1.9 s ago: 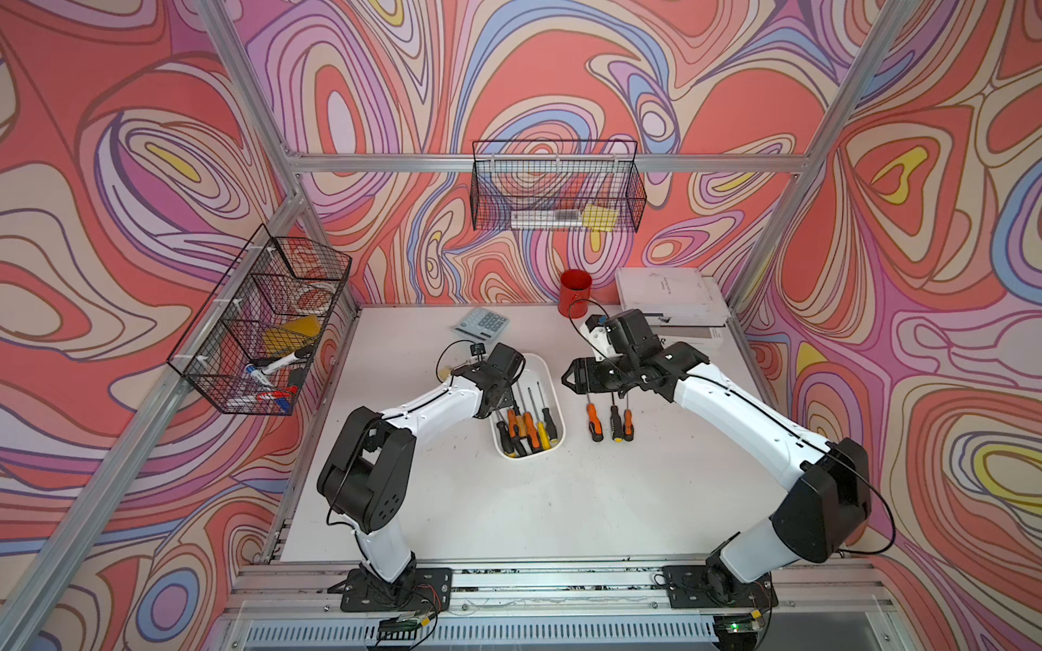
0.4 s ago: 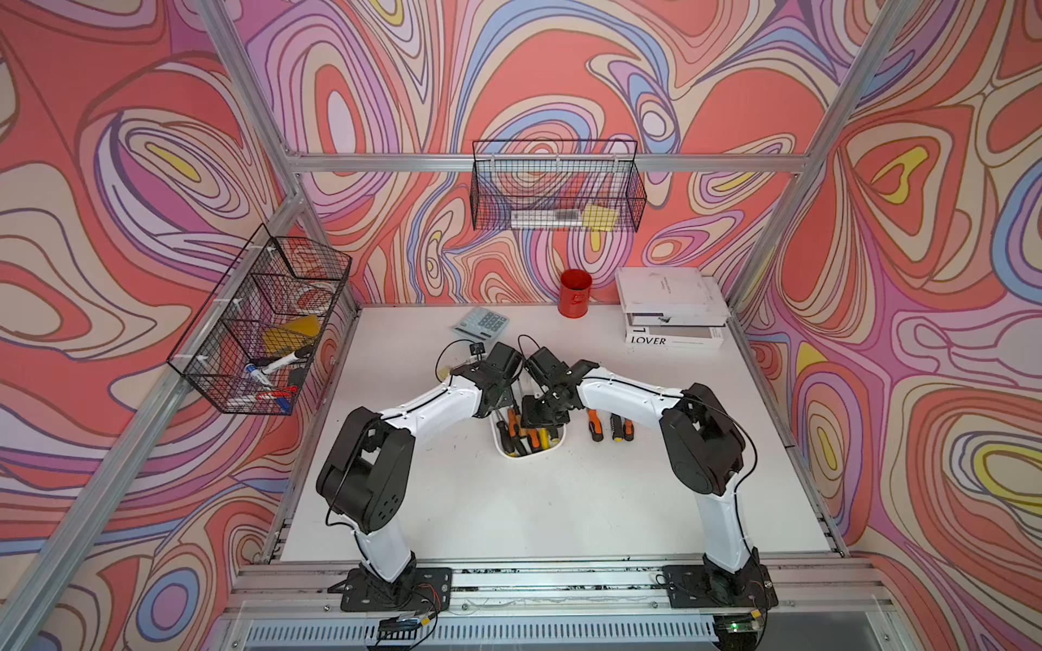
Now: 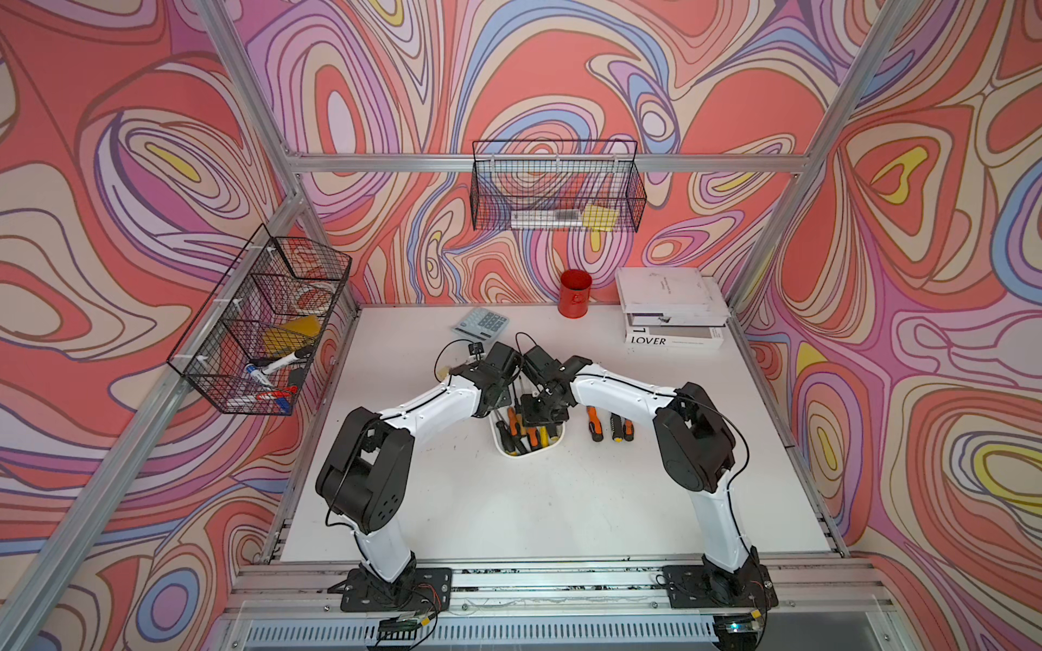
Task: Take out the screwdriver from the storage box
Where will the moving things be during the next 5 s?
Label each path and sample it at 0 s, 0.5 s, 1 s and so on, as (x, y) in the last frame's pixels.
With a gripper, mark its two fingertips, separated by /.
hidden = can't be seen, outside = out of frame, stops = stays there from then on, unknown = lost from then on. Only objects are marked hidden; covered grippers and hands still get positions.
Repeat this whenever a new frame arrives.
large orange and black screwdriver: (529, 420) (534, 420) (536, 420) (541, 417) (553, 396) (573, 396) (575, 411) stops
robot's right gripper: (524, 424)/(540, 423) (533, 421)/(543, 421) (532, 421)/(541, 421) (537, 417)/(544, 417) (544, 386)/(551, 386) (575, 383)/(583, 384) (570, 412)/(577, 413) (563, 416)/(582, 417) (553, 379)/(576, 379) (525, 405)/(546, 401) (516, 422)/(534, 420)

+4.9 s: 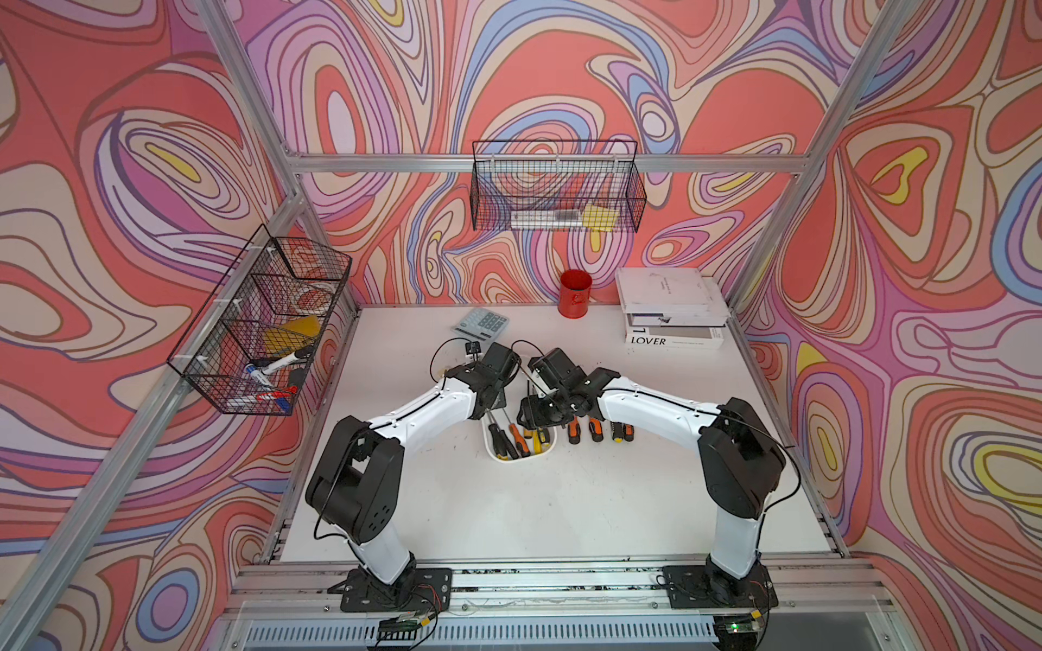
amber and black screwdriver: (527, 415) (527, 415) (527, 415) (528, 415) (532, 413) hidden hidden (646, 395) (642, 411) stops
robot's right gripper: (518, 421)/(536, 418) (515, 422)/(534, 420) (516, 426)/(534, 427) (520, 427)/(528, 428) (522, 427)/(530, 428) (529, 407)/(537, 408) (598, 370)/(607, 372) (643, 403)/(651, 405) (637, 429)/(645, 430) (634, 428)/(642, 430) (621, 426)/(640, 430)

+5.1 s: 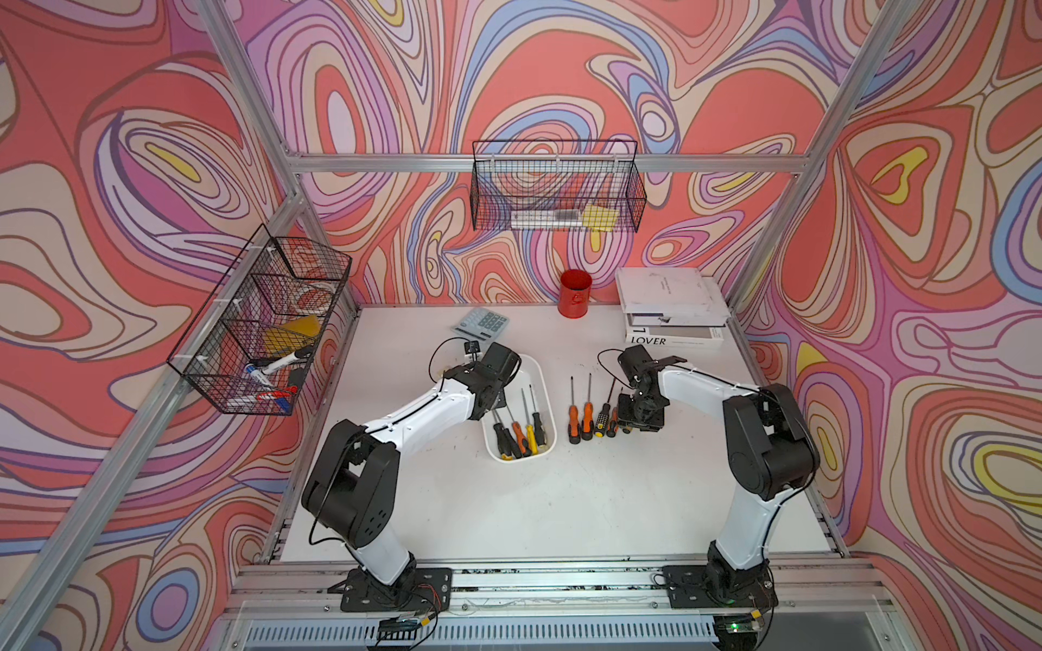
orange and black screwdriver: (518, 433) (518, 433) (518, 433) (518, 433) (518, 433) (516, 431) (516, 430) (521, 425) (553, 400) (639, 385) (659, 417)
robot's right gripper: (621, 426)/(641, 429) (620, 398)/(650, 404) (560, 396)/(587, 392) (521, 423)/(539, 417) (513, 441)/(528, 437) (512, 436)/(523, 435) (509, 431)/(519, 431) (516, 428)/(522, 428) (538, 395)/(544, 395) (648, 384)/(655, 386) (652, 419)/(658, 421)

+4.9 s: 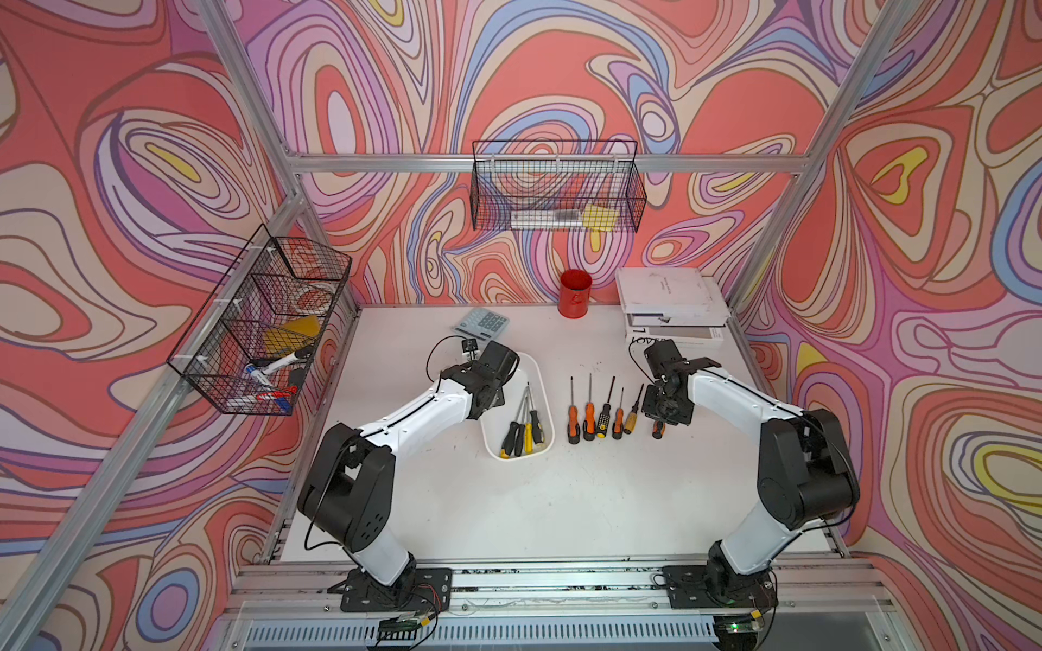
robot's right gripper: (657, 416)/(664, 418) (646, 421)/(652, 423) (641, 420)/(651, 422) (635, 414)/(653, 419) (618, 374)/(648, 379) (552, 390)/(577, 392) (516, 424)/(535, 426) (504, 427)/(519, 430) (499, 429)/(513, 435) (505, 433)/(511, 435) (511, 427)/(517, 429)

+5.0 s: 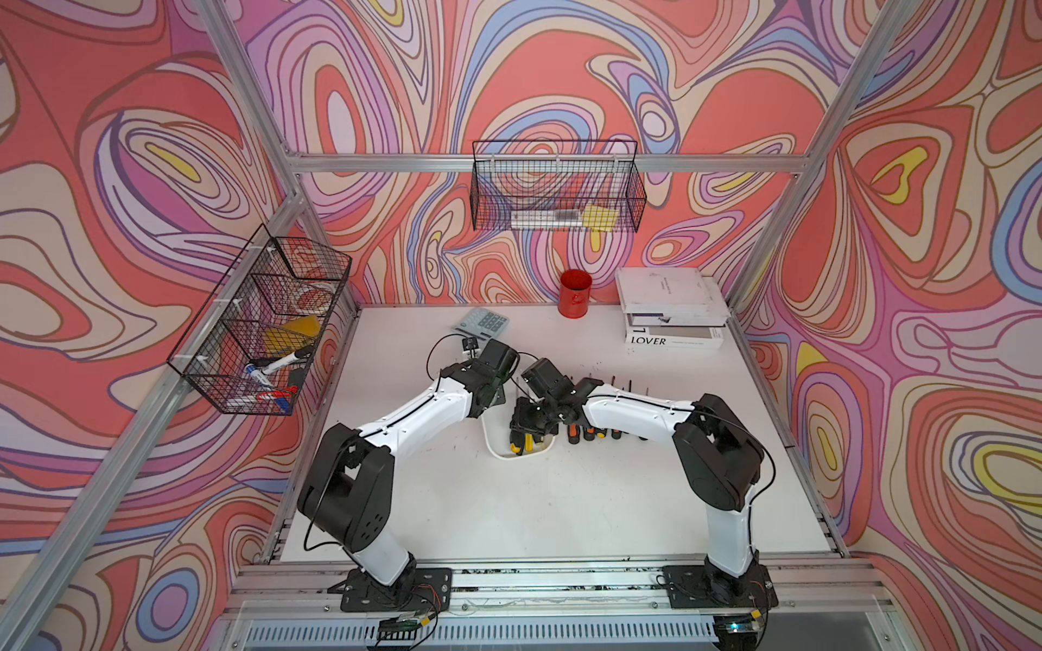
black screwdriver with yellow cap: (518, 426) (539, 409) (641, 393) (666, 410) (662, 422) stops
robot's right gripper: (511, 426)/(518, 427) (534, 410)/(541, 410) (641, 381)/(649, 383) (666, 407)/(673, 409) (658, 425)/(665, 427) (653, 423)/(660, 425) (649, 422)/(664, 427) (649, 410)/(674, 417) (628, 388)/(657, 395) (571, 388)/(596, 390) (519, 419)/(539, 420)

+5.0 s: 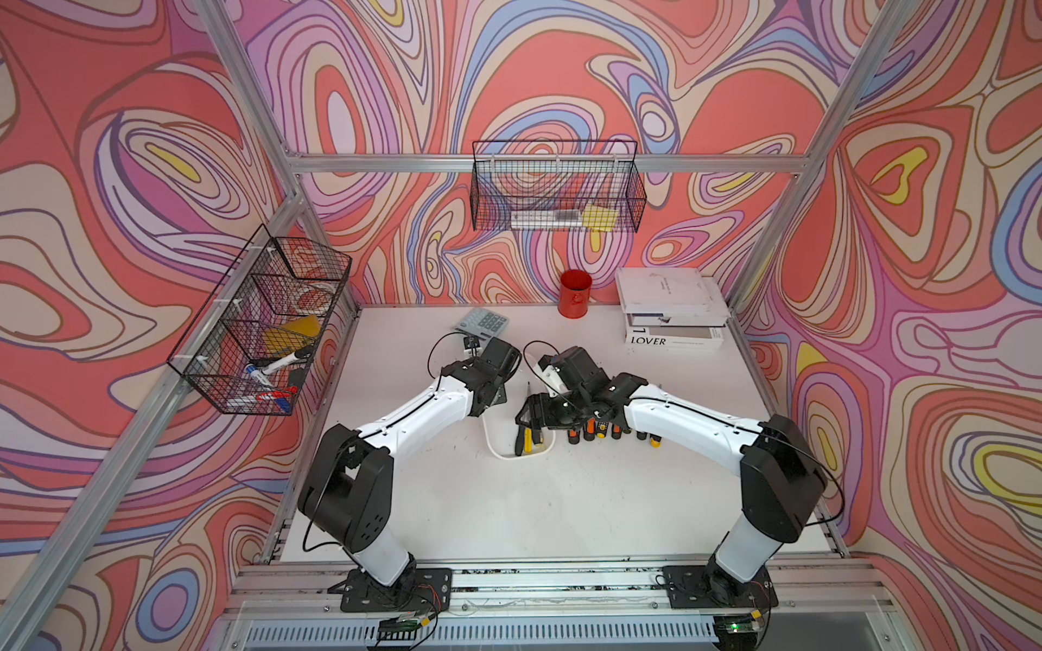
white storage box: (516, 407) (516, 407) (516, 407) (516, 406) (516, 405) (515, 405) (511, 405) (499, 408) stops
slim black screwdriver: (521, 431) (521, 431) (521, 431) (517, 430) (518, 427) (524, 417) (535, 398) (553, 401) (555, 417) stops
slim yellow screwdriver: (527, 428) (527, 428) (527, 428) (526, 427) (526, 426) (524, 426) (520, 426) (508, 427) stops
black-handled screwdriver: (534, 418) (534, 418) (534, 418) (534, 418) (534, 418) (532, 418) (526, 417) (514, 418) stops
robot's left gripper: (478, 391)/(481, 391) (479, 392)/(482, 391) (479, 392)/(481, 391) (477, 391)/(480, 390) (475, 390)/(478, 390) (475, 390)/(477, 390) (469, 390)/(471, 389) (457, 392)/(460, 392) stops
robot's right gripper: (516, 421)/(537, 421) (506, 436)/(523, 439) (508, 435)/(526, 436) (504, 436)/(520, 438) (512, 434)/(518, 434) (515, 418)/(521, 418) (530, 403)/(536, 403) (547, 408)/(554, 408) (552, 425)/(559, 425) (548, 427)/(564, 428) (537, 402)/(560, 403)

